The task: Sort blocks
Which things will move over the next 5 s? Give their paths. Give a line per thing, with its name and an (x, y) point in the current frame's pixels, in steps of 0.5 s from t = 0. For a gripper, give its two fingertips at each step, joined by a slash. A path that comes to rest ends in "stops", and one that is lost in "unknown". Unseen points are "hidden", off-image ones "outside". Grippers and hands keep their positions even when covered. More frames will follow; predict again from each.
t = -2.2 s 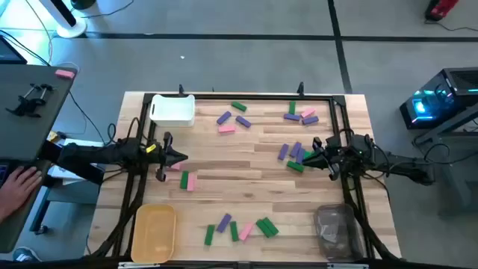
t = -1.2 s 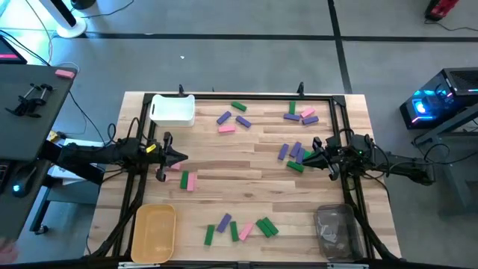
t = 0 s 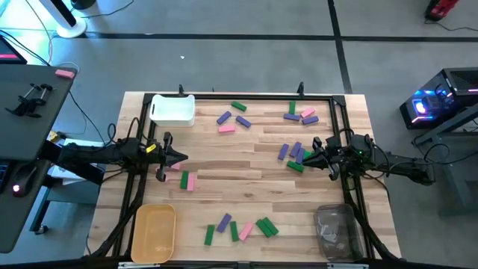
robot's right gripper: (302, 162)/(302, 162) (302, 162)/(302, 162) (302, 162)/(302, 162) (323, 119)/(323, 119) (310, 161)/(310, 161) (310, 163)/(317, 163) (317, 148)/(325, 149) (316, 156)/(325, 157) (313, 155)/(322, 156) (317, 162)/(326, 164) (316, 165)/(318, 165)

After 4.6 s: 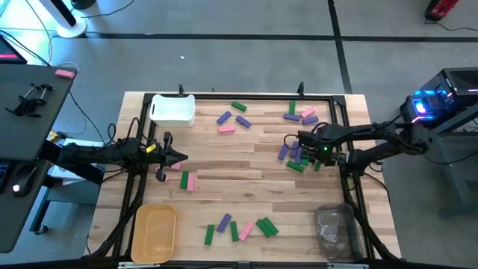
green block: (318, 163) (316, 164) (317, 189) (338, 235) (327, 235) stops
purple block: (299, 155) (299, 155) (299, 155) (299, 155) (299, 155) hidden hidden hidden hidden (323, 164) (323, 164)
robot's right gripper: (315, 165)/(324, 166) (316, 166)/(317, 166) (318, 192)/(318, 192) (339, 232)/(340, 232) (331, 245)/(341, 241) (287, 173)/(295, 169) (292, 166)/(297, 158) (290, 166)/(294, 158) (293, 170)/(297, 162) (292, 178)/(297, 171) (295, 180)/(300, 175)

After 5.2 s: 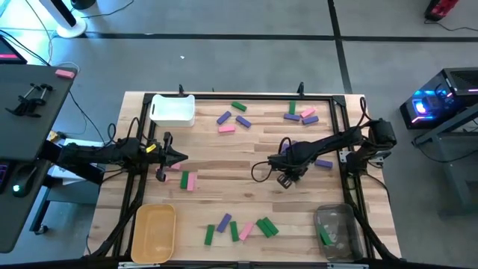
green block: hidden hidden (307, 158) (308, 157) (309, 155) (310, 153) (311, 152) (311, 152) (304, 151) (294, 149) hidden
robot's right gripper: (297, 178)/(298, 178) (304, 188)/(304, 188) (342, 232)/(342, 232) (339, 233)/(349, 229) (306, 176)/(318, 175) (302, 153)/(313, 155) (310, 146)/(320, 147) (309, 152)/(319, 154) (304, 144)/(305, 144) (295, 174)/(295, 174) (341, 238)/(341, 238)

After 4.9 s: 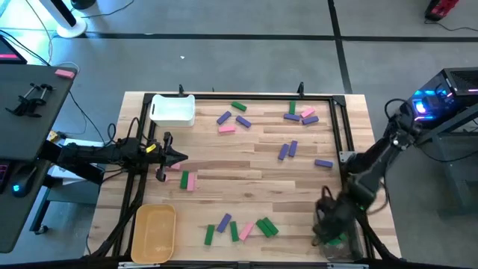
green block: (292, 108) (292, 108) (292, 108) (292, 108) (292, 108) (292, 108) (292, 108) (290, 117) (287, 129) (314, 197) (321, 221)
robot's right gripper: (334, 237)/(334, 237) (344, 236)/(345, 236) (336, 244)/(346, 238) (258, 168)/(265, 164) (280, 101)/(290, 102) (288, 107)/(298, 107) (290, 109)/(297, 109) (286, 105)/(286, 105) (288, 120)/(288, 120) (319, 202)/(319, 202) (336, 234)/(337, 233)

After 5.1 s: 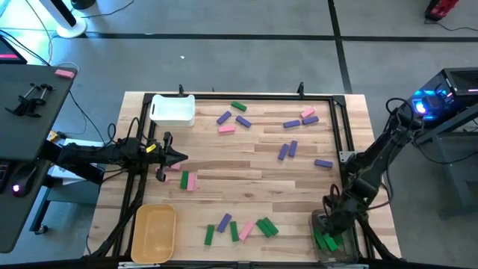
green block: (239, 106) (239, 106) (239, 106) (239, 106) (239, 106) (239, 106) (243, 108) (252, 114) (258, 126) (262, 151) (261, 169)
robot's right gripper: (336, 234)/(338, 234) (324, 246)/(333, 243) (258, 176)/(261, 175) (234, 107)/(240, 104) (237, 102)/(244, 98) (242, 102)/(248, 98) (245, 107)/(245, 107) (258, 114)/(258, 114) (268, 128)/(268, 128) (270, 161)/(270, 161) (266, 171)/(267, 170)

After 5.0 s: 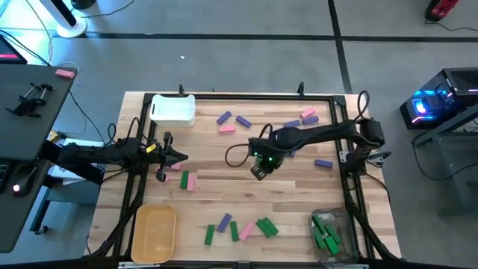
green block: (261, 169) (262, 168) (263, 166) hidden hidden hidden (343, 250) stops
robot's right gripper: (266, 171)/(267, 170) (262, 164)/(272, 157) (262, 168)/(268, 162) (279, 170)/(279, 170) (330, 224)/(330, 223) (340, 243)/(344, 241) (316, 261)/(322, 252) (279, 235)/(282, 228) (270, 233)/(275, 224) (269, 229)/(275, 223) (272, 223)/(272, 223)

